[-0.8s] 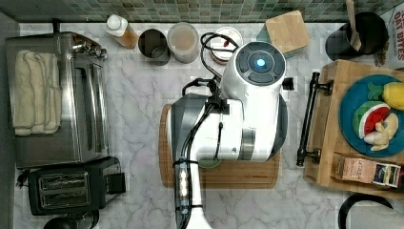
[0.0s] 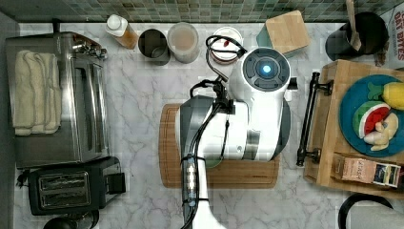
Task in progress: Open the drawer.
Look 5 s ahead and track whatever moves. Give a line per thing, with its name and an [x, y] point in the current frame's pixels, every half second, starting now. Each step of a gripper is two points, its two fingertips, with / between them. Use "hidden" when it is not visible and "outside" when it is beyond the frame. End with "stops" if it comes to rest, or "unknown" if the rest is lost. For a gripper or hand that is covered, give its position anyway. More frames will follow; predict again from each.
wooden drawer with black handle: [357, 127] [357, 127] [357, 127] [357, 127] [357, 127] [357, 127] [357, 127] [357, 127] [357, 127] [356, 127] [348, 126]
gripper: [249, 113]/[224, 93] [267, 112]/[238, 100] [304, 113]/[274, 105] [325, 118]/[295, 112] [325, 120]/[296, 114] [321, 119]/[293, 114] [318, 115]/[290, 111] [320, 115]/[293, 109] [318, 114]/[292, 107] [313, 118]/[287, 111] [305, 118]/[280, 109]

